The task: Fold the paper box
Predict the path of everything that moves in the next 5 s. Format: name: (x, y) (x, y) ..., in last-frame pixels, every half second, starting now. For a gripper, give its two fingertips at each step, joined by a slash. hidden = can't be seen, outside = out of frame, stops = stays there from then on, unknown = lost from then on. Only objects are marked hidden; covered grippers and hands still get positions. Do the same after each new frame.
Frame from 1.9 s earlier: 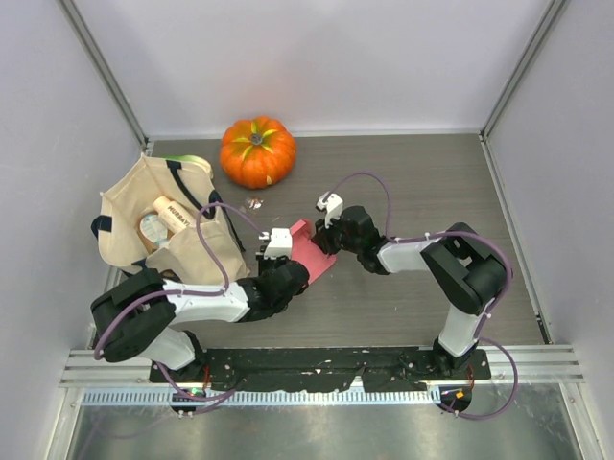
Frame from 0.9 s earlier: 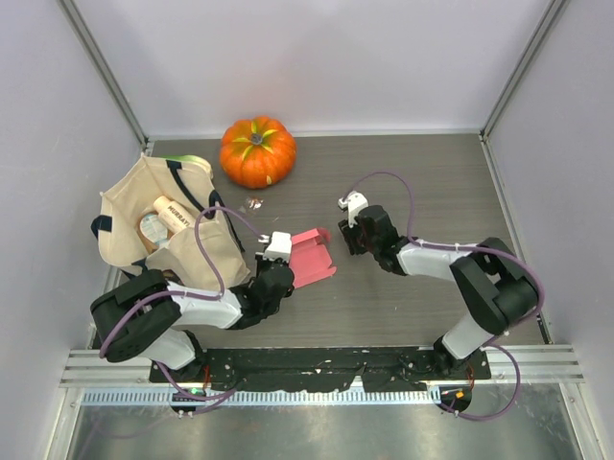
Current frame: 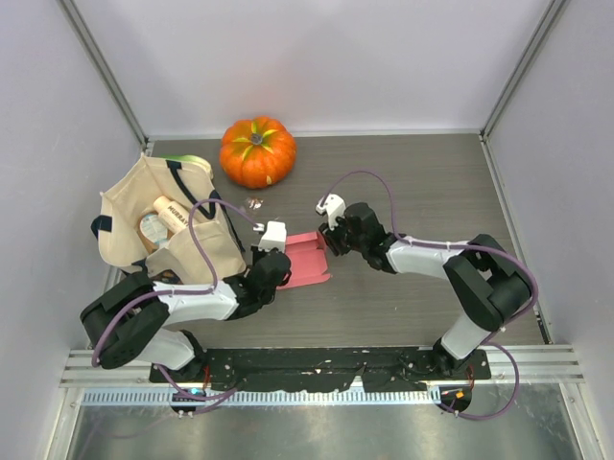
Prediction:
pink paper box: (302, 261) (304, 258) (303, 254) (304, 249) (300, 250) (300, 250) (299, 246) (298, 242) (308, 243) (312, 247) (309, 252)
robot's left gripper: (273, 250)/(273, 250) (274, 250)/(274, 250) (274, 250)/(274, 250) (273, 253)/(284, 256) (276, 260)/(292, 261) (283, 262)/(302, 263) (282, 258)/(304, 259) (262, 241)/(285, 240) (266, 237)/(284, 238) (280, 236)/(296, 238) (286, 234)/(289, 235)
robot's right gripper: (325, 241)/(332, 233) (331, 245)/(339, 236) (317, 240)/(325, 231) (313, 234)/(324, 226) (337, 233)/(352, 230) (316, 234)/(329, 229) (322, 226)/(323, 225) (329, 227)/(330, 227) (344, 236)/(344, 236) stops

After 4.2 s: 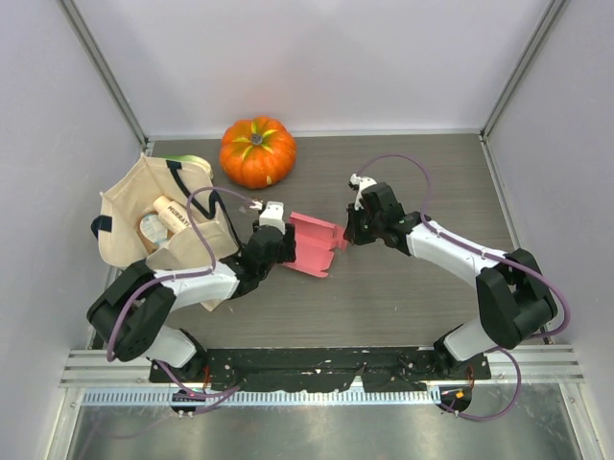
pink paper box: (314, 244) (310, 249) (307, 255) (302, 257) (300, 254) (298, 253) (298, 254) (301, 259) (303, 264) stops
robot's left gripper: (276, 239)/(294, 241) (281, 233)/(295, 235) (284, 235)/(285, 235) (275, 247)/(276, 247) (276, 241)/(278, 241) (274, 241)/(275, 241) (273, 244)/(275, 244) (278, 246)/(279, 246) (282, 248)/(283, 248) stops
robot's right gripper: (345, 237)/(346, 237) (343, 239)/(344, 239) (340, 241)/(353, 240) (340, 260)/(353, 266) (322, 254)/(329, 260) (323, 256)/(323, 256) (326, 253)/(333, 264) (349, 224)/(363, 223) (340, 251)/(349, 246) (334, 257)/(343, 250) (324, 260)/(334, 252)

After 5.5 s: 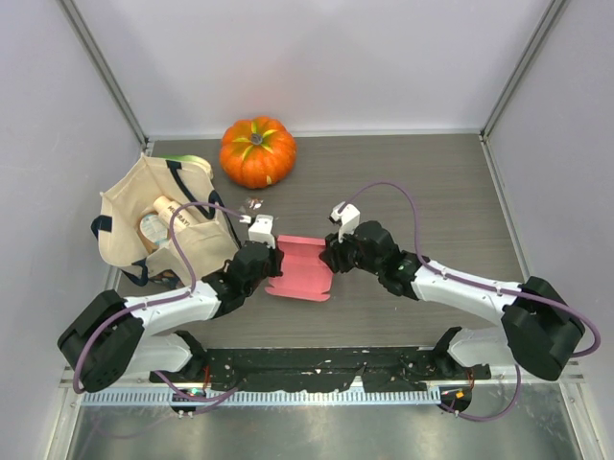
pink paper box: (301, 267) (305, 272) (304, 274) (307, 281) (307, 283) (307, 282) (308, 281) stops
robot's left gripper: (281, 252)/(283, 252) (280, 255)/(282, 255) (280, 259)/(294, 262) (279, 231)/(300, 233) (299, 251)/(313, 254) (307, 250)/(311, 251) (309, 246)/(312, 246) (310, 250)/(316, 251) (307, 253)/(317, 254) (309, 252)/(317, 253) (314, 249)/(320, 249)
robot's right gripper: (320, 256)/(329, 250) (324, 251)/(328, 249) (326, 253)/(329, 252) (319, 256)/(321, 255) (316, 256)/(318, 255) (318, 252)/(320, 251) (319, 250)/(322, 249) (327, 270)/(341, 264) (331, 270)/(345, 263) (324, 262)/(334, 257) (325, 252)/(326, 252)

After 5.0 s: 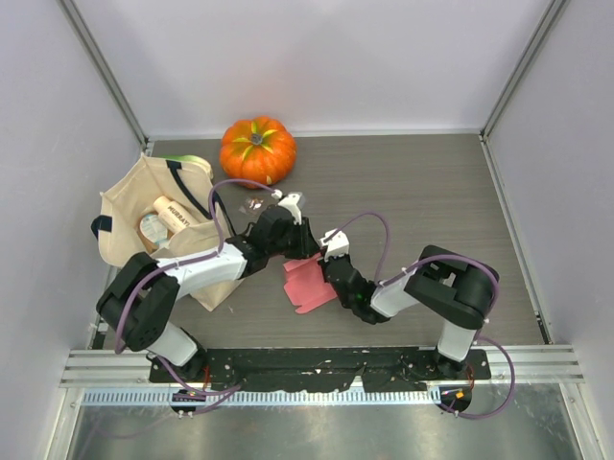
pink paper box: (312, 281) (311, 282) (311, 283) (311, 283) (311, 283) (309, 282) (307, 278) (312, 273) (313, 268) stops
robot's left gripper: (315, 249)/(320, 249) (295, 247)/(314, 248) (287, 252)/(303, 256) (300, 304)/(317, 316) (297, 291)/(315, 301) (287, 296)/(300, 299) (290, 296)/(304, 300) (283, 279)/(306, 275) (286, 302)/(304, 285) (297, 284)/(301, 278) (293, 266)/(293, 266)
robot's right gripper: (325, 252)/(326, 252) (334, 261)/(356, 255) (339, 295)/(360, 295) (341, 307)/(351, 309) (339, 299)/(349, 304) (333, 285)/(338, 288) (332, 288)/(332, 288) (338, 289)/(338, 289) (337, 284)/(337, 284) (337, 283)/(337, 283) (334, 278)/(339, 288)

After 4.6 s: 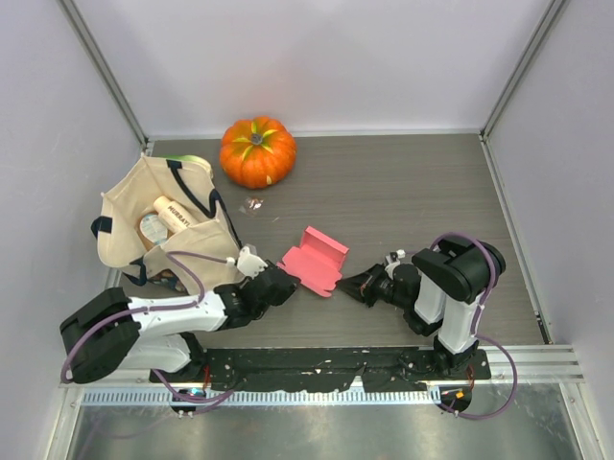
pink paper box: (315, 262) (314, 266) (312, 270) (311, 271) (317, 265) (336, 249) (359, 244) stops
robot's left gripper: (295, 279)/(297, 278) (291, 258)/(292, 258) (280, 277)/(292, 275) (277, 285)/(289, 284) (277, 286)/(291, 285) (280, 287)/(293, 286) (279, 259)/(303, 256) (272, 209)/(293, 209) (233, 204)/(256, 202) (243, 199)/(263, 196) (248, 203)/(258, 202)
robot's right gripper: (337, 283)/(337, 283) (336, 273)/(345, 282) (327, 273)/(352, 263) (306, 258)/(327, 241) (313, 249)/(324, 242) (348, 241)/(354, 241) (362, 238)/(381, 244) (396, 215)/(422, 224) (393, 221)/(419, 228) stops

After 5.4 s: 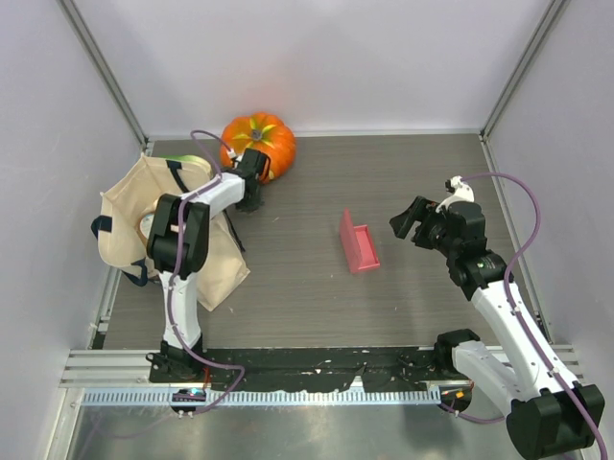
pink paper box: (359, 244) (359, 244) (358, 245) (357, 245) (356, 245) (345, 243) (333, 241) (335, 241) (333, 241) (329, 244) (324, 249)
small clear plastic packet: hidden hidden (336, 219) (346, 235) (356, 250) hidden (337, 251) (337, 250) hidden (334, 254) (329, 259)
robot's left gripper: (250, 210)/(251, 210) (307, 209)/(309, 209) (365, 231)/(367, 232) (366, 233)/(371, 235) (356, 224)/(377, 232) (304, 247)/(326, 254) (266, 264)/(290, 268) (295, 253)/(317, 257) (282, 252)/(306, 255) (276, 254)/(307, 255) (271, 255)/(298, 255)
robot's right gripper: (392, 221)/(417, 228) (390, 233)/(415, 241) (410, 223)/(436, 233) (409, 225)/(435, 235) (385, 247)/(405, 254) (371, 264)/(377, 264) (340, 246)/(359, 247) (352, 231)/(370, 229) (337, 257)/(352, 255) (346, 232)/(366, 233) (330, 265)/(348, 264)

